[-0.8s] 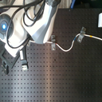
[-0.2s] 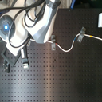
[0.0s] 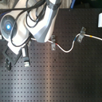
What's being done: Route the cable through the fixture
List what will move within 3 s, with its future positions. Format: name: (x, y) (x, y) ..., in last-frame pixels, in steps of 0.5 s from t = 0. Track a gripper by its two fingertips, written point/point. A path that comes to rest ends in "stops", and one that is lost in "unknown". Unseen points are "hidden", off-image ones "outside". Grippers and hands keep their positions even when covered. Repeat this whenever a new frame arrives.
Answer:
white cable with colored markers: (56, 44) (55, 44) (52, 42) (50, 41) (51, 41) (51, 42) (51, 42)
robot's right gripper: (30, 37)/(30, 36) (30, 34)/(30, 33) (26, 33)/(26, 32) (22, 32)/(22, 31) (24, 34)/(25, 34) (24, 33)/(25, 33) (24, 35)/(25, 34)

